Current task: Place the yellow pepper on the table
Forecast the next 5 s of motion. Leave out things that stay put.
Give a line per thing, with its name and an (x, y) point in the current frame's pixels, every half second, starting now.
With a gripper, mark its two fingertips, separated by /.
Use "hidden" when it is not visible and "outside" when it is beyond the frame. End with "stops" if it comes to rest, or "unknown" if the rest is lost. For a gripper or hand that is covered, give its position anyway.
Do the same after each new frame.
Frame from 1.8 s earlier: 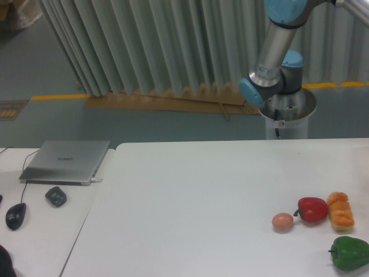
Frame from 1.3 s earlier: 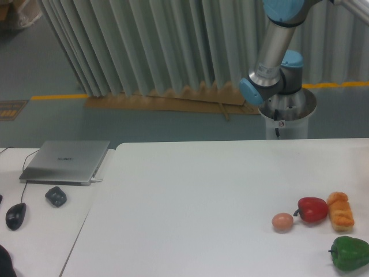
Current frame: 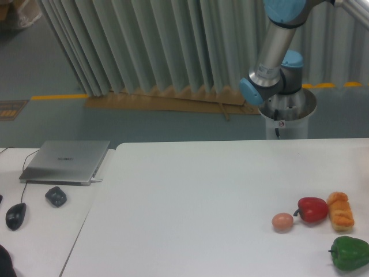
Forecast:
yellow pepper: hidden hidden hidden hidden hidden (364, 196) (359, 201) (363, 217) (368, 233) stops
gripper: outside outside outside outside outside outside/(363, 195) outside/(355, 201) outside/(352, 199) outside/(349, 197) outside/(358, 191) outside/(363, 173)

